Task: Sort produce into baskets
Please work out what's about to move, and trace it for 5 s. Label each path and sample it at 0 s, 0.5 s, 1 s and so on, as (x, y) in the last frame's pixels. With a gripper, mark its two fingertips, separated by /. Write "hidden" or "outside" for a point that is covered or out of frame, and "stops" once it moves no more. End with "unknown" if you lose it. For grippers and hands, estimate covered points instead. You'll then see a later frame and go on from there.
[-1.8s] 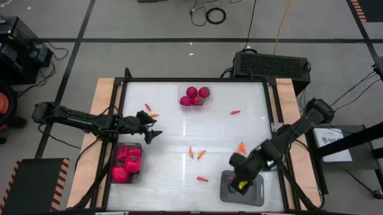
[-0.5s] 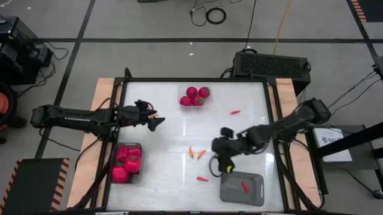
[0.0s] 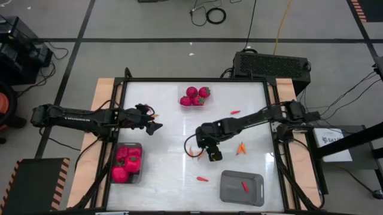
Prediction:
orange chili pepper: (201, 154) (201, 154) (202, 153) (209, 153) (226, 173) (234, 184) (240, 192) (241, 194) stops
robot's left gripper: (155, 118)/(163, 125) (153, 123)/(160, 131) (153, 121)/(160, 129) (150, 115)/(159, 124) (146, 116)/(152, 129) (146, 124)/(150, 137) stops
robot's right gripper: (206, 151)/(204, 144) (204, 155)/(202, 149) (207, 152)/(207, 152) (216, 154)/(216, 154) (237, 180)/(237, 180) (248, 196)/(248, 196) (247, 195)/(249, 192) (250, 158)/(256, 155) (243, 155)/(247, 152) (243, 152)/(247, 148) (243, 152)/(246, 149)

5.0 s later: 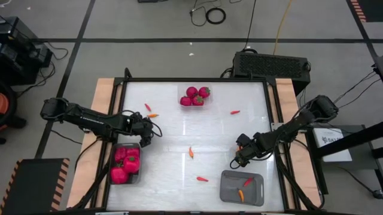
orange chili pepper: hidden hidden (233, 158) (231, 169) hidden (250, 198) stops
orange chili pepper: (153, 116) (153, 116) (153, 116) (153, 116) (153, 116) (153, 116) (153, 116) (156, 117) (160, 119) (170, 125) (187, 134)
robot's left gripper: (147, 124)/(151, 136) (147, 124)/(151, 136) (153, 124)/(159, 135) (154, 121)/(160, 132) (157, 122)/(161, 135) (153, 115)/(158, 128) (147, 109)/(154, 119) (150, 114)/(156, 123) (152, 117)/(155, 120) (170, 128)/(170, 128) (189, 136)/(189, 136)
robot's right gripper: (243, 152)/(246, 149) (245, 151)/(245, 151) (242, 155)/(242, 155) (236, 182)/(236, 182) (246, 195)/(247, 193) (240, 187)/(243, 184) (222, 154)/(225, 150) (221, 151)/(224, 147) (221, 150)/(224, 146) (220, 149)/(223, 145) (196, 136)/(198, 130)

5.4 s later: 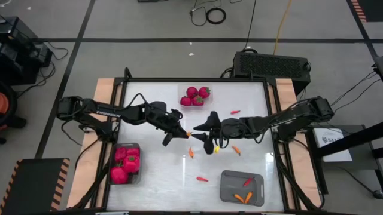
orange chili pepper: (188, 134) (188, 134) (188, 134) (188, 134) (190, 137) (196, 148) hidden hidden hidden (229, 185) (229, 185)
robot's left gripper: (189, 136)/(189, 137) (189, 136)/(189, 136) (188, 136)/(188, 137) (188, 136)/(188, 136) (189, 133)/(188, 137) (176, 126)/(176, 132) (150, 109)/(156, 113) (146, 109)/(153, 110) (146, 109)/(153, 111) (148, 111)/(155, 114) (154, 117)/(160, 121)
robot's right gripper: (192, 134)/(193, 128) (191, 137)/(192, 131) (190, 135)/(191, 131) (190, 133)/(190, 133) (191, 134)/(191, 133) (205, 152)/(205, 152) (240, 183)/(240, 183) (243, 185)/(243, 185) (240, 188)/(242, 186) (222, 173)/(223, 172) (233, 148)/(235, 145)

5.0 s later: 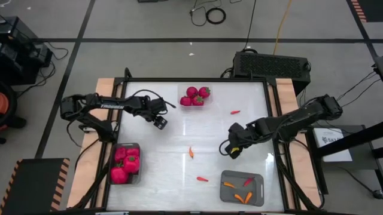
robot's left gripper: (154, 117)/(160, 121) (158, 119)/(164, 123) (159, 118)/(165, 123) (163, 117)/(169, 121) (166, 115)/(171, 121) (168, 115)/(173, 120) (168, 115)/(173, 120) (170, 121)/(174, 126) (170, 132)/(175, 138) stops
robot's right gripper: (233, 148)/(235, 145) (234, 151)/(240, 145) (236, 153)/(236, 152) (223, 156)/(223, 156) (233, 181)/(233, 181) (248, 188)/(248, 188) (246, 183)/(249, 179) (233, 144)/(236, 139) (233, 116)/(236, 109) (236, 114)/(236, 106) (236, 113)/(236, 109)

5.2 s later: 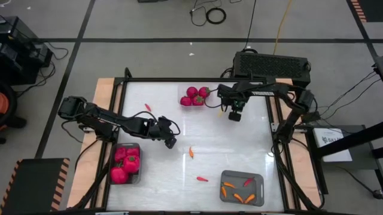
robot's left gripper: (170, 131)/(175, 136) (170, 127)/(175, 133) (169, 122)/(175, 127) (172, 118)/(177, 123) (173, 117)/(178, 123) (175, 120)/(180, 126) (173, 127)/(177, 134) (167, 133)/(169, 140) stops
robot's right gripper: (238, 109)/(238, 108) (236, 126)/(237, 125) (236, 158)/(237, 158) (239, 184)/(240, 184) (238, 187)/(241, 183) (211, 170)/(213, 166) (195, 169)/(195, 163) (196, 182)/(198, 176) (203, 183)/(204, 177) (203, 179)/(203, 178) (220, 183)/(220, 183)

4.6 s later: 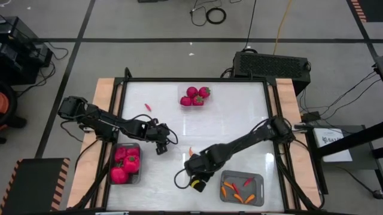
red chili pepper: (148, 107) (148, 107) (148, 107) (148, 107) hidden (148, 107) (148, 107) (148, 107) hidden (177, 122) (185, 140)
robot's left gripper: (166, 134)/(168, 141) (166, 135)/(168, 142) (168, 135)/(169, 142) (163, 114)/(167, 121) (147, 98)/(154, 100) (143, 105)/(151, 104) (144, 108)/(151, 105) (144, 110)/(151, 108) (148, 109)/(149, 109) (172, 119)/(172, 119) (185, 143)/(185, 144)
robot's right gripper: (203, 180)/(204, 179) (227, 186)/(228, 185) (240, 189)/(243, 186) (223, 166)/(227, 162) (214, 149)/(218, 144) (225, 125)/(226, 119) (229, 116)/(230, 110) (230, 112)/(231, 106) (230, 112)/(231, 106) (224, 109)/(228, 105) (205, 134)/(207, 131)

